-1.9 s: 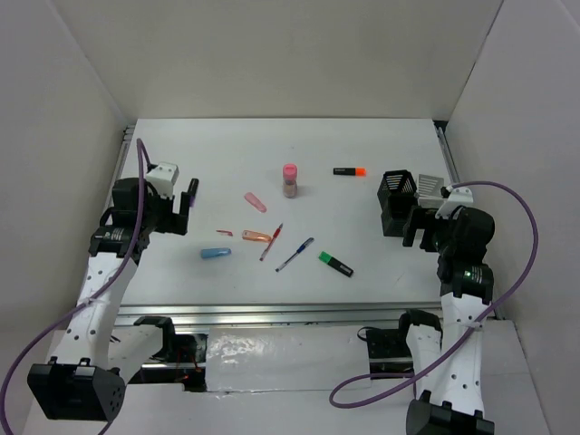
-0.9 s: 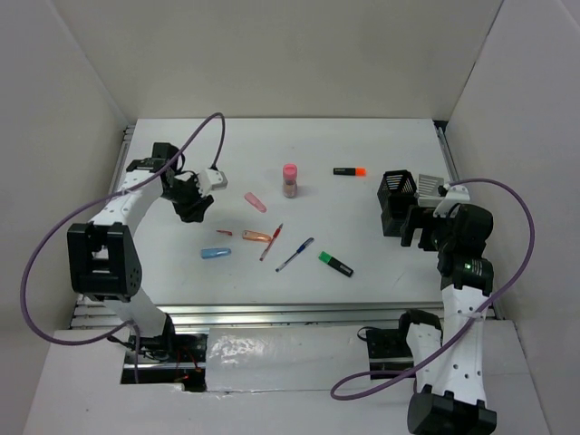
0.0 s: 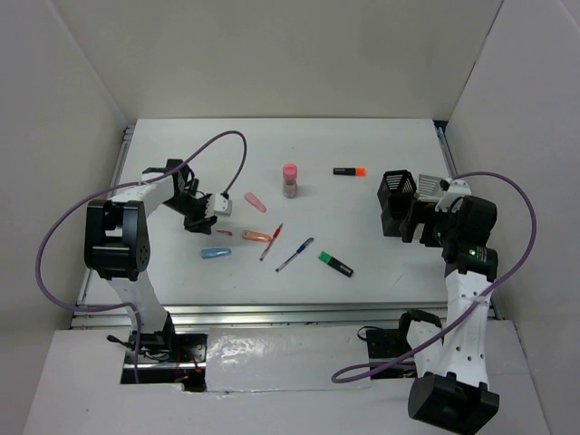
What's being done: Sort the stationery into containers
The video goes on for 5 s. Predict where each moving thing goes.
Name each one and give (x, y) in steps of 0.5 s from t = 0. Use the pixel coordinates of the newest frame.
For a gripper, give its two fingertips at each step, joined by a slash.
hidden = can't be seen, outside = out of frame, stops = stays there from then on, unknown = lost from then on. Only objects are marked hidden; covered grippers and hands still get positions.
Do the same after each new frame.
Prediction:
red pen cap: (225, 232) (225, 232) (225, 232) (225, 232) (236, 213) (260, 192) (276, 191) (279, 184) (281, 182) stops
robot's left gripper: (212, 225)/(211, 233) (217, 226)/(216, 234) (221, 228)/(220, 232) (220, 231)/(220, 231) (229, 209)/(229, 209) (256, 195)/(256, 195) (271, 199)/(271, 199) (273, 188)/(273, 188) (275, 188)/(275, 188) stops
robot's right gripper: (403, 226)/(434, 228) (402, 223)/(433, 225) (402, 223)/(433, 225) (403, 218)/(434, 218) (386, 195)/(411, 191) (339, 184)/(360, 184) (294, 171)/(313, 177) (282, 172)/(297, 181) (273, 171)/(286, 179) (272, 172)/(279, 177) (275, 173)/(278, 175)

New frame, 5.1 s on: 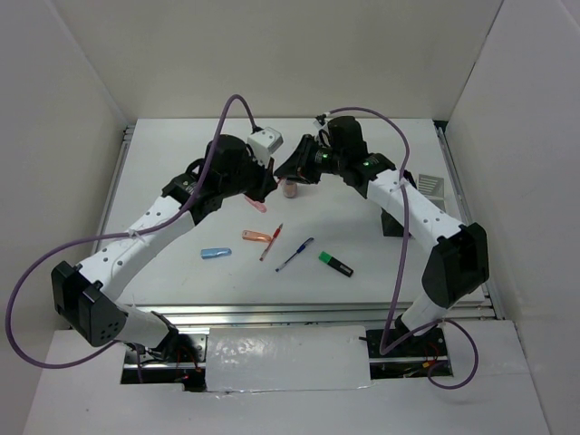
red pen cap: (282, 180) (287, 176) (373, 163) (382, 172) (382, 173) (380, 173) (354, 174) (332, 155) (326, 167) (323, 174) (323, 177)
red pen: (271, 242) (271, 242) (271, 242) (271, 242) (271, 242) (272, 239) (290, 190) (303, 219) (306, 214) (307, 211) (305, 209)
robot's left gripper: (277, 185)/(277, 185) (263, 184)/(281, 198) (257, 238)/(268, 245) (259, 252)/(264, 255) (262, 250)/(268, 252) (264, 249)/(267, 250) (283, 202)/(285, 204) (295, 230)/(296, 232) (300, 225)/(300, 227) (299, 223)/(300, 225) (298, 221)/(299, 222)
robot's right gripper: (275, 173)/(277, 175) (286, 167)/(287, 168) (377, 155)/(377, 155) (383, 163)/(384, 164) (384, 164)/(384, 165) (382, 165)/(382, 165) (348, 164)/(349, 164) (324, 143)/(324, 144) (318, 156)/(318, 156) (312, 163)/(313, 163) (313, 166)/(313, 166)

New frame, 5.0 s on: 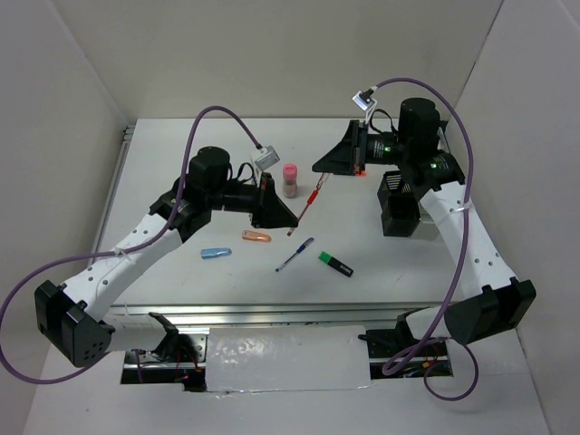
red pen cap: (323, 178) (318, 179) (319, 182) (314, 181) (309, 179) (305, 180) (307, 182) (310, 186) (313, 180) (315, 177) (316, 175)
red pen: (305, 208) (305, 210) (305, 207) (304, 203) (299, 201) (296, 201) (298, 203) (301, 206) (304, 201) (305, 198) (306, 196)
robot's left gripper: (298, 221)/(299, 222) (299, 223)/(300, 225) (300, 218)/(301, 219) (300, 216)/(301, 216) (289, 205)/(290, 205) (290, 210)/(291, 210) (289, 212)/(291, 212) (287, 196)/(295, 198) (290, 214)/(298, 219) (292, 220)/(300, 226) (296, 221)/(301, 224)
robot's right gripper: (313, 166)/(313, 166) (308, 168)/(308, 168) (310, 171)/(310, 171) (304, 171)/(304, 171) (300, 171)/(300, 172) (295, 173)/(295, 173) (296, 176)/(297, 176) (299, 186)/(300, 187) (305, 171)/(305, 171) (309, 167)/(309, 168) (309, 166)/(309, 167)

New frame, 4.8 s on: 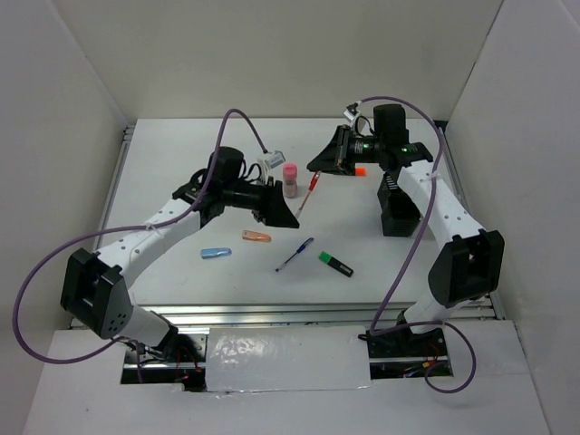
red pen cap: (316, 176) (315, 175) (312, 173) (310, 172) (310, 170) (309, 169) (309, 167) (310, 163) (310, 160) stops
red pen: (306, 197) (306, 195) (305, 193) (304, 192) (304, 190) (304, 189) (304, 187) (304, 183) (304, 180) stops
robot's left gripper: (294, 220)/(300, 225) (301, 222)/(302, 223) (301, 225)/(302, 225) (301, 220)/(302, 220) (301, 219)/(302, 219) (301, 217)/(302, 217) (301, 215)/(302, 215) (300, 210)/(301, 210) (300, 207)/(301, 207) stops
robot's right gripper: (309, 166)/(309, 167) (308, 166)/(309, 166) (300, 166)/(301, 167) (301, 163)/(301, 164) (301, 163)/(301, 163) (300, 161)/(300, 161) (300, 159)/(300, 159) (300, 154)/(301, 154) (300, 151)/(301, 151) stops

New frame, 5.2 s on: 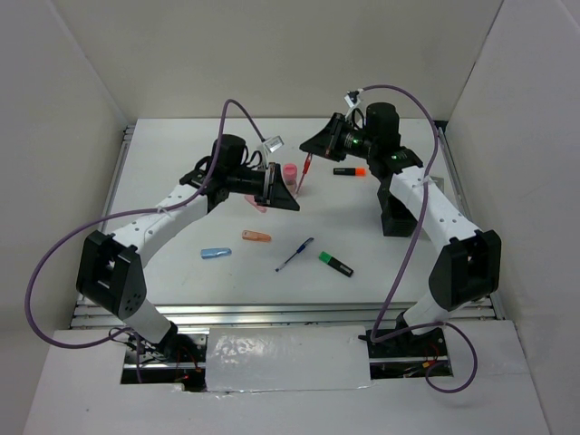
red pen cap: (309, 158) (309, 153) (311, 150) (308, 163) (304, 178) (353, 151) (416, 144) (428, 146) (412, 161) (406, 175) (406, 175)
red pen: (302, 177) (303, 173) (304, 170) (301, 183) (298, 200) (344, 170) (406, 158) (422, 158) (405, 176) (399, 187) (399, 187)
robot's left gripper: (298, 204)/(299, 204) (299, 200)/(301, 200) (300, 197)/(301, 197) (297, 193)/(301, 194) (298, 168)/(308, 174) (286, 190)/(296, 198) (246, 177)/(267, 184) (233, 180)/(257, 184) (237, 202)/(260, 209) (266, 239)/(281, 251) (284, 250)/(291, 257)
robot's right gripper: (300, 149)/(301, 150) (300, 145)/(301, 145) (301, 140)/(302, 141) (301, 145)/(302, 146) (294, 170)/(295, 171) (332, 132)/(333, 132) (433, 120)/(434, 120) (433, 126)/(435, 126) (407, 144)/(419, 146) (401, 144)/(416, 147) (406, 135)/(422, 136)

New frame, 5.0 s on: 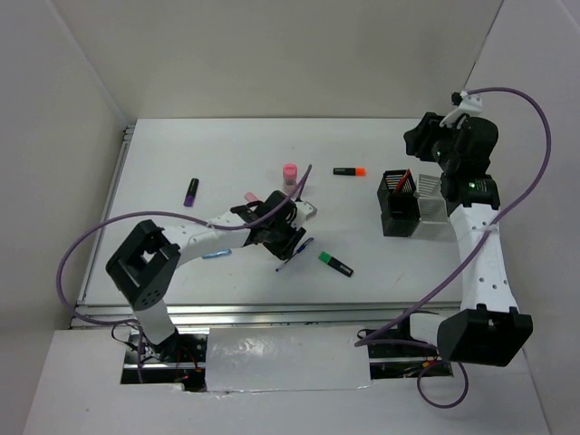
blue pen: (295, 255) (294, 253) (297, 215) (315, 203) (324, 196) (362, 168) (406, 162) (405, 177) (403, 184) hidden (402, 184)
robot's left gripper: (283, 248)/(291, 256) (285, 257)/(287, 259) (288, 226)/(289, 227) (308, 211)/(310, 213) (311, 206)/(313, 207) (295, 199)/(317, 215) (274, 192)/(299, 208) (258, 185)/(284, 199) (254, 194)/(272, 208) (219, 211)/(234, 230) (183, 188)/(209, 192)
robot's right gripper: (406, 134)/(422, 135) (404, 141)/(418, 143) (367, 153)/(382, 156) (324, 172)/(334, 177) (319, 181)/(323, 183) (360, 157)/(361, 157) (413, 144)/(415, 144) (411, 152)/(419, 153) (399, 154)/(412, 155) (365, 175)/(378, 170) (325, 245)/(335, 231)

